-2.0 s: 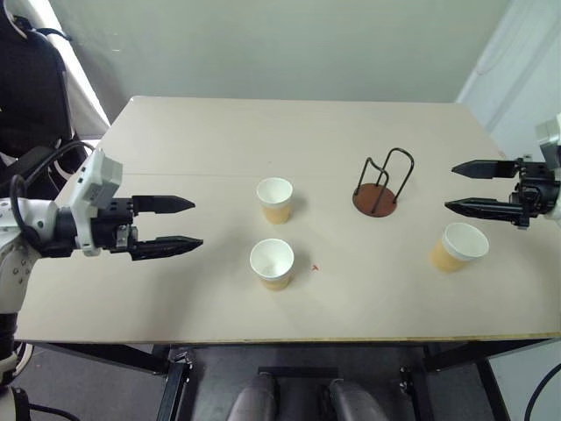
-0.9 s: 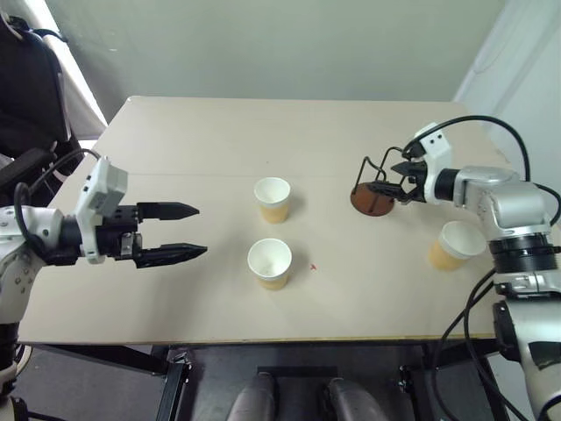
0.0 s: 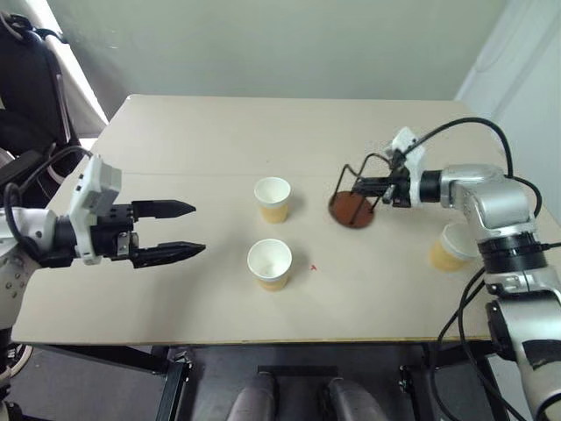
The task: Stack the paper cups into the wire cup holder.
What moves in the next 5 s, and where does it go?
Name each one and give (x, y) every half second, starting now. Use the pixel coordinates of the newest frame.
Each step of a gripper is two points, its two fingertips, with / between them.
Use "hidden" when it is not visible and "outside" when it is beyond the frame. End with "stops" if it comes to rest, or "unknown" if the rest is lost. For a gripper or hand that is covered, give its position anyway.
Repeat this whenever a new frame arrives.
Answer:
wire cup holder with wooden base: (358, 195) (322, 244) (316, 254) (321, 258) stops
tan paper cup: (458, 246) (458, 246) (458, 246) (458, 246) (458, 246) (458, 246) (458, 246) (452, 244) (387, 186) (339, 207) (329, 233)
left gripper: (196, 209)/(206, 246) (197, 209)/(207, 246) (198, 209)/(207, 246) (199, 210)/(207, 247) (211, 184)/(214, 232) (243, 203)/(236, 256) (241, 190)/(237, 246) (236, 186)/(235, 243) (229, 191)/(229, 245) (227, 199)/(228, 253) (228, 210)/(227, 263)
right gripper: (356, 182)/(352, 189) (329, 239)/(328, 245) (322, 255)/(323, 262) (322, 255)/(329, 279) (404, 196)/(406, 242) (454, 229)/(451, 272) (457, 238)/(454, 278) (454, 242)/(449, 261) (406, 187)/(397, 202) (357, 207)/(352, 222) (349, 207)/(350, 236)

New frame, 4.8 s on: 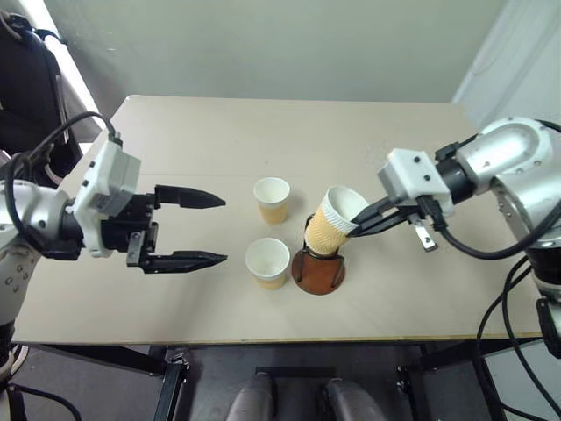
tan paper cup: (335, 220) (319, 252) (319, 252) (319, 252) (319, 252) (319, 252) (321, 253) (324, 254) stops
tan paper cup: (269, 263) (269, 263) (269, 263) (269, 263) (265, 260) (261, 258) (281, 219) (309, 221) (326, 231) (327, 247) (329, 247)
left gripper: (226, 203)/(227, 257) (230, 219)/(228, 272) (249, 237)/(241, 287) (266, 255)/(252, 302) (263, 259)/(256, 286) (259, 263)/(260, 270) (274, 225)/(275, 231) (301, 229)/(300, 236) (324, 225)/(314, 242) (323, 200)/(300, 238) (282, 173)/(278, 208)
right gripper: (351, 221)/(346, 235) (347, 185)/(357, 237) (408, 193)/(418, 244) (458, 198)/(469, 248) (456, 202)/(465, 252) (453, 205)/(461, 255) (453, 206)/(458, 256) (452, 205)/(453, 255) (452, 204)/(451, 255) stops

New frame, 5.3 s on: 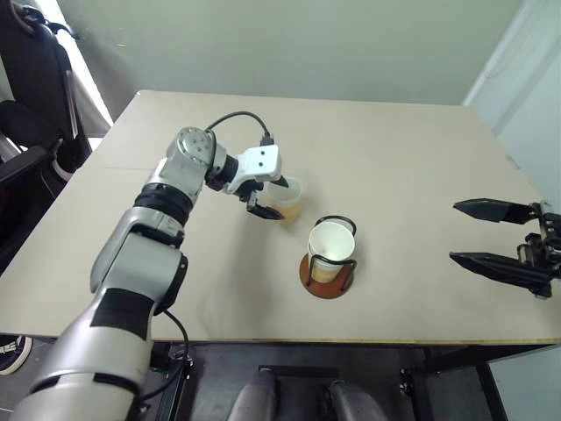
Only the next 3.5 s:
tan paper cup: (285, 200) (289, 201) (303, 128) (331, 209) (332, 218) (330, 226) (326, 237) (325, 241)
left gripper: (288, 186)/(284, 218) (288, 198)/(290, 203) (295, 129)/(296, 134) (319, 210)/(317, 216) (320, 219)/(318, 225) (288, 203)/(290, 220) (249, 183)/(254, 214) (216, 190)/(224, 222)
right gripper: (453, 206)/(450, 254) (459, 207)/(453, 257) (459, 199)/(452, 247) (459, 201)/(452, 250) (467, 203)/(458, 254) (466, 210)/(458, 257) (468, 216)/(458, 258) (479, 212)/(467, 248)

